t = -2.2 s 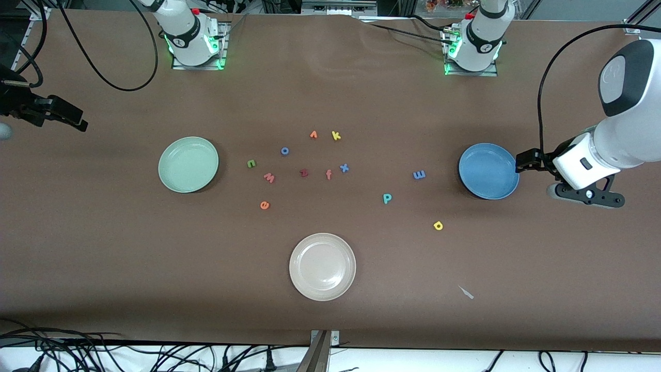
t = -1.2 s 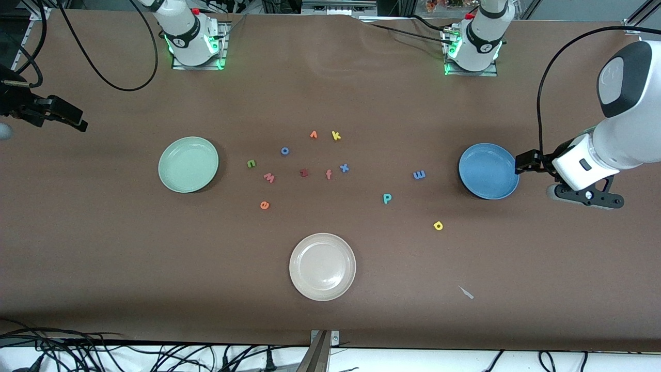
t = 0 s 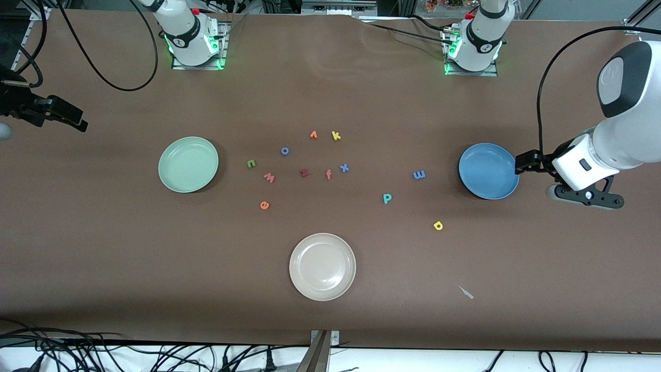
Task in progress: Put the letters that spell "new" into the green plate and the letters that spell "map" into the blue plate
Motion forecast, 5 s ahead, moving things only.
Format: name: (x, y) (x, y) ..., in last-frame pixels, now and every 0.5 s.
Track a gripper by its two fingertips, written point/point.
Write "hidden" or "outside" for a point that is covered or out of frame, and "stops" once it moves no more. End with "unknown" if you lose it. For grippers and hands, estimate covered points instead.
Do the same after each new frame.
robot's left gripper: (517, 170)/(554, 177) (517, 170)/(554, 177) (517, 171)/(553, 178) (516, 171)/(553, 178) (515, 171)/(552, 178) (515, 171)/(551, 178) (515, 171)/(551, 178) (514, 171)/(550, 178) (512, 172)/(547, 179) (489, 176)/(524, 181) (452, 217)/(481, 208)
robot's right gripper: (44, 123)/(84, 128) (44, 123)/(84, 128) (44, 123)/(84, 128) (44, 123)/(84, 128) (44, 123)/(84, 128) (44, 123)/(84, 128) (44, 123)/(84, 128) (44, 123)/(84, 128) (45, 123)/(85, 128) (87, 145)/(124, 148) (156, 159)/(189, 159)

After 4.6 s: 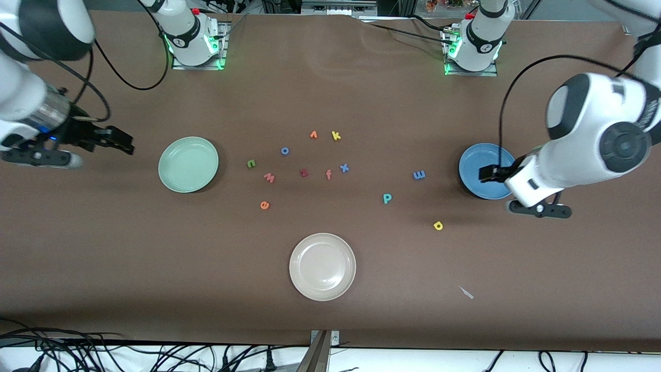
robot's left gripper: (483, 179)/(517, 183) (451, 221)/(478, 211) (431, 242)/(452, 225) (430, 243)/(449, 226) (431, 232)/(450, 218) (432, 229)/(448, 219) (433, 229)/(445, 220) (434, 228)/(442, 223) (435, 227)/(441, 223) (446, 213)/(453, 210) (498, 188)/(507, 188)
robot's right gripper: (95, 148)/(131, 151) (163, 161)/(195, 161) (212, 171)/(239, 169) (236, 172)/(262, 167) (233, 170)/(259, 163) (238, 167)/(255, 162) (242, 166)/(256, 161) (247, 165)/(255, 163) (244, 167)/(251, 165) (190, 168)/(198, 165) (179, 163)/(186, 161)

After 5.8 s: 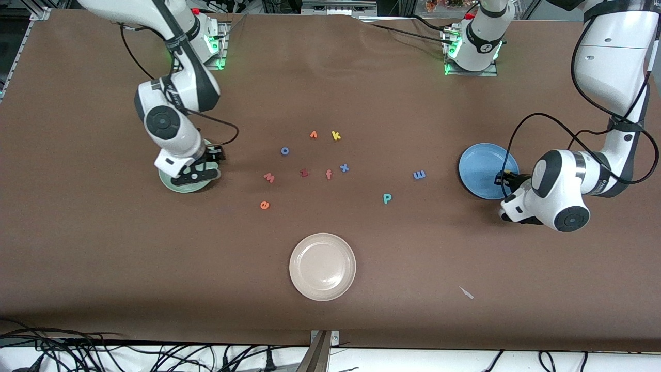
pinkish-red letter w: (270, 178) hidden hidden hidden hidden hidden hidden (206, 156) (206, 156) (206, 156) hidden
robot's left gripper: (501, 173)/(509, 174) (501, 172)/(515, 174) (480, 179)/(509, 181) (431, 184)/(458, 181) (414, 182)/(438, 177) (410, 178)/(433, 173) (412, 176)/(430, 171) (412, 175)/(427, 172) stops
robot's right gripper: (193, 167)/(217, 162) (241, 177)/(263, 167) (254, 182)/(273, 169) (259, 183)/(273, 172) (263, 180)/(269, 176) (224, 177)/(231, 173) (189, 161)/(197, 157) (197, 154)/(204, 151) (195, 155)/(207, 150) (195, 167)/(216, 161) (221, 183)/(242, 184)

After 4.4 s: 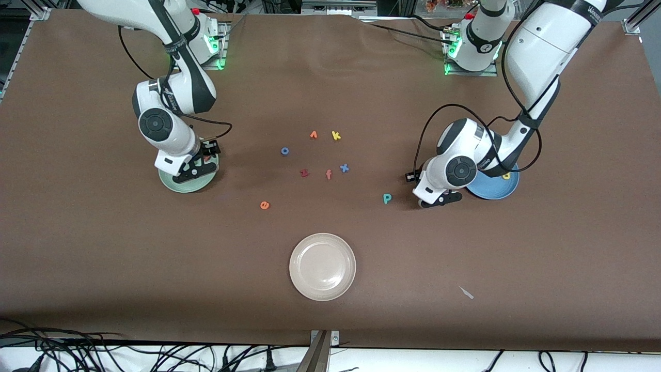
orange letter e: (264, 206) (264, 206) (264, 206) (264, 206) (264, 206) (259, 205) (249, 202) (220, 187) (192, 171) (178, 164) (179, 164)
robot's left gripper: (413, 175)/(424, 172) (414, 175)/(425, 172) (428, 170)/(440, 168) (476, 166)/(488, 167) (485, 166)/(498, 167) (469, 174)/(496, 176) (418, 187)/(445, 182) (379, 198)/(404, 192) (378, 199)/(398, 195) (379, 198)/(395, 194) (381, 197)/(392, 194)
robot's right gripper: (193, 163)/(213, 157) (217, 179)/(238, 178) (244, 198)/(261, 203) (254, 199)/(272, 204) (258, 201)/(274, 206) (260, 204)/(269, 206) (245, 200)/(253, 202) (189, 177)/(198, 177) (170, 163)/(179, 161) (170, 163)/(178, 161) (162, 164)/(184, 160)

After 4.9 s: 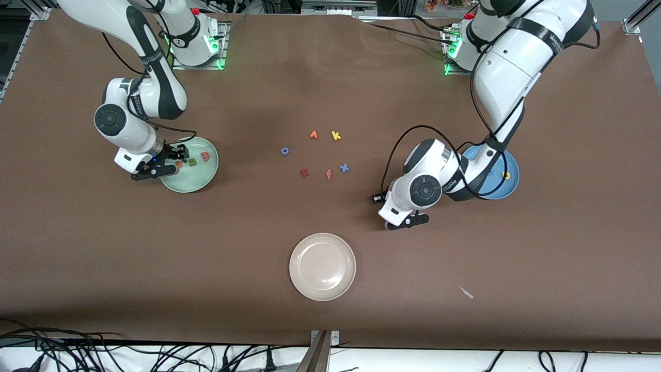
robot's left gripper: (380, 197)/(393, 194) (383, 197)/(391, 195) (423, 187)/(432, 186) (460, 169)/(469, 169) (476, 166)/(484, 167) (474, 166)/(486, 167) (479, 174)/(509, 177) (497, 179)/(531, 182) (496, 183)/(532, 187) (512, 182)/(549, 183) (512, 182)/(548, 184)
robot's right gripper: (164, 164)/(183, 160) (144, 154)/(173, 147) (117, 135)/(151, 127) (100, 124)/(138, 122) (73, 137)/(111, 137) (61, 155)/(101, 157) (54, 143)/(97, 144) (52, 130)/(93, 131) (48, 129)/(89, 130) (46, 129)/(87, 130) (44, 122)/(85, 123)

